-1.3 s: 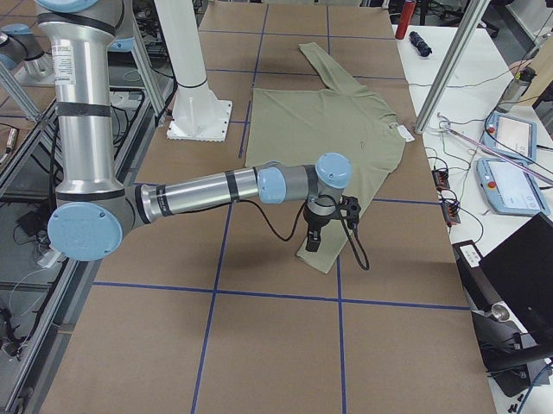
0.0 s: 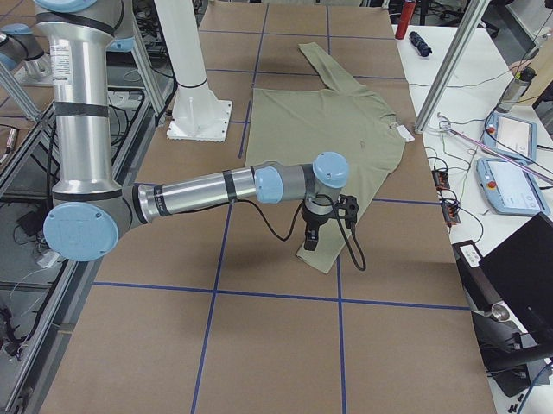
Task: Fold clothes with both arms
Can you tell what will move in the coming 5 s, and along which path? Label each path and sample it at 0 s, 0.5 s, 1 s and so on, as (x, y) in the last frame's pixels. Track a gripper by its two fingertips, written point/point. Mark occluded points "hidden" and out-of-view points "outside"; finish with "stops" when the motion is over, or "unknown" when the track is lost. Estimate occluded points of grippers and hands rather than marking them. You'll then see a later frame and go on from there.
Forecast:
robot's right gripper: (309, 221)/(307, 247) (309, 220)/(308, 245) (321, 235)/(320, 259) (323, 252)/(321, 275) (328, 255)/(325, 277) (326, 257)/(323, 276) (325, 265)/(324, 271) (328, 252)/(328, 253) (337, 181)/(337, 182) (339, 112)/(339, 112) (338, 78)/(337, 78)

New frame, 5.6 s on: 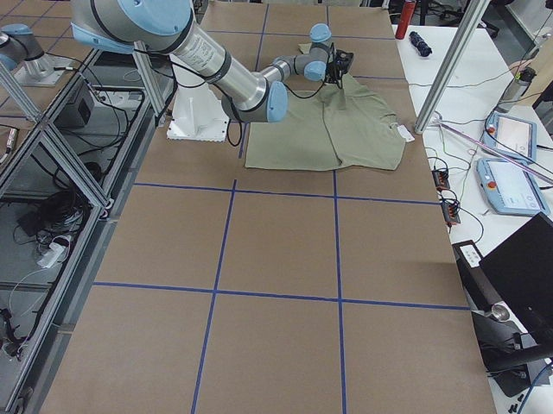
robot's left gripper: (324, 1)/(319, 5) (320, 17)/(317, 20) (317, 34)/(315, 38) (313, 42)/(312, 46) (312, 43)/(311, 48) (312, 44)/(311, 48) (312, 45)/(311, 47) (311, 46)/(311, 46) (316, 41)/(316, 41) (324, 66)/(324, 66) (339, 115)/(339, 115)
robot's right gripper: (338, 81)/(337, 83) (341, 71)/(334, 85) (343, 86)/(334, 104) (349, 114)/(340, 133) (351, 134)/(342, 154) (351, 136)/(341, 156) (351, 136)/(341, 156) (350, 138)/(341, 157) (347, 149)/(339, 169) (341, 181)/(334, 205) (338, 190)/(331, 214)

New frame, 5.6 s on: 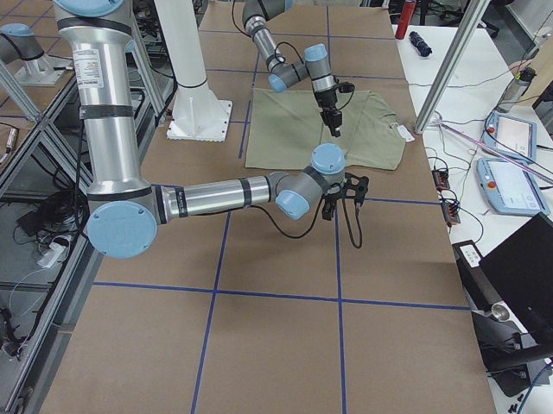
robot's left gripper: (336, 137)/(337, 137) (314, 116)/(321, 117) (301, 89)/(306, 89) (295, 79)/(299, 80) (294, 79)/(298, 80) (294, 78)/(297, 80) (293, 78)/(297, 80) (293, 78)/(297, 80) (293, 78)/(297, 80) (292, 78)/(296, 80) (274, 88)/(279, 92)
robot's right gripper: (338, 191)/(331, 215) (330, 178)/(322, 201) (293, 162)/(284, 181) (264, 159)/(253, 177) (246, 162)/(235, 178) (246, 156)/(236, 171) (248, 157)/(239, 170) (251, 160)/(242, 172) (250, 163)/(246, 169) (251, 162)/(250, 162) (253, 156)/(252, 157)

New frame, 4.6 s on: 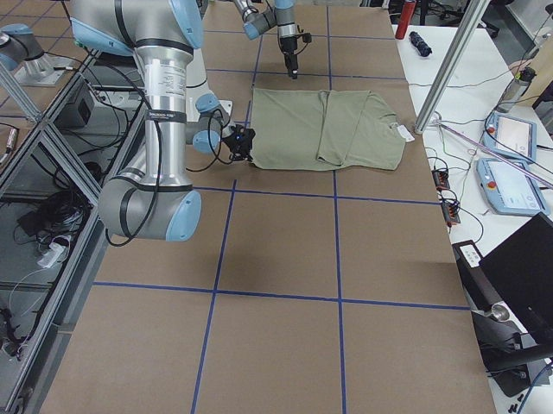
olive green long-sleeved shirt: (325, 130) (325, 130) (325, 130) (325, 130) (325, 130) (320, 128) (314, 126) (311, 124) (321, 126) (329, 127) (335, 128)
robot's left gripper: (291, 79)/(295, 81) (272, 89)/(277, 93) (259, 87)/(263, 93) (256, 88)/(259, 94) (255, 92)/(256, 93) (253, 87)/(253, 88) (244, 77)/(244, 77) (244, 72)/(244, 72) (268, 66)/(268, 66) (313, 65)/(313, 65) (337, 74)/(337, 74)
robot's right gripper: (251, 161)/(251, 161) (253, 156)/(252, 157) (253, 155)/(252, 156) (253, 155)/(252, 156) (253, 155)/(252, 156) (252, 153)/(251, 154) (232, 141)/(231, 142) (236, 136)/(235, 136) (260, 131)/(260, 132) (316, 136)/(316, 137) (351, 149)/(351, 150)

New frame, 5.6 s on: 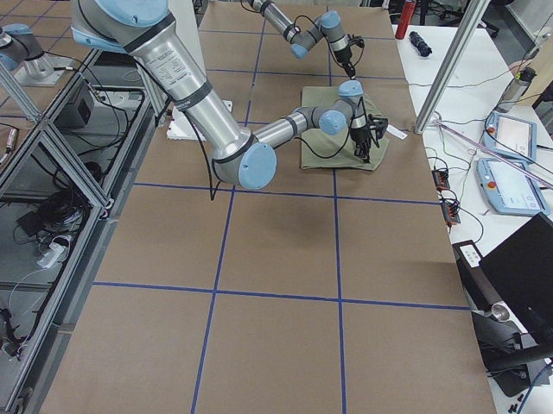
olive green long-sleeved shirt: (342, 129) (343, 129) (344, 129) (344, 129) (344, 129) (344, 129) (344, 129) (344, 129) (344, 128) (343, 128) (321, 135)
robot's right gripper: (367, 161)/(367, 162) (370, 163)/(370, 164) (371, 163)/(370, 163) (372, 156)/(369, 162) (357, 147)/(350, 159) (324, 152)/(312, 165) (314, 156)/(302, 167) (312, 158)/(301, 169) (310, 162)/(304, 168) (306, 161)/(305, 161) (274, 154)/(274, 154)

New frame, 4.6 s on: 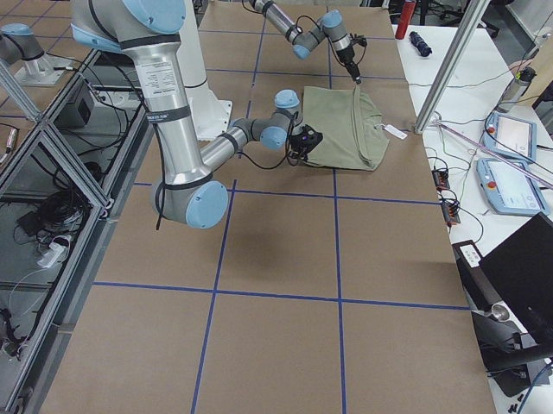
olive green long-sleeved shirt: (343, 128) (319, 136) (294, 145) (269, 153) (266, 154) (266, 154) (267, 154) (268, 153) (269, 151) (289, 141) (308, 131)
robot's left gripper: (355, 82)/(359, 85) (341, 82)/(344, 84) (310, 90)/(314, 91) (287, 100)/(293, 101) (284, 100)/(290, 102) (281, 103)/(286, 106) (277, 107)/(281, 109) (279, 108)/(283, 110) (289, 105)/(289, 105) (309, 96)/(309, 96) (353, 88)/(353, 88)
robot's right gripper: (304, 160)/(304, 160) (268, 154)/(268, 154) (222, 151)/(222, 152) (197, 151)/(196, 152) (196, 150)/(183, 159) (236, 130)/(219, 142) (266, 127)/(250, 140) (268, 128)/(252, 142) stops

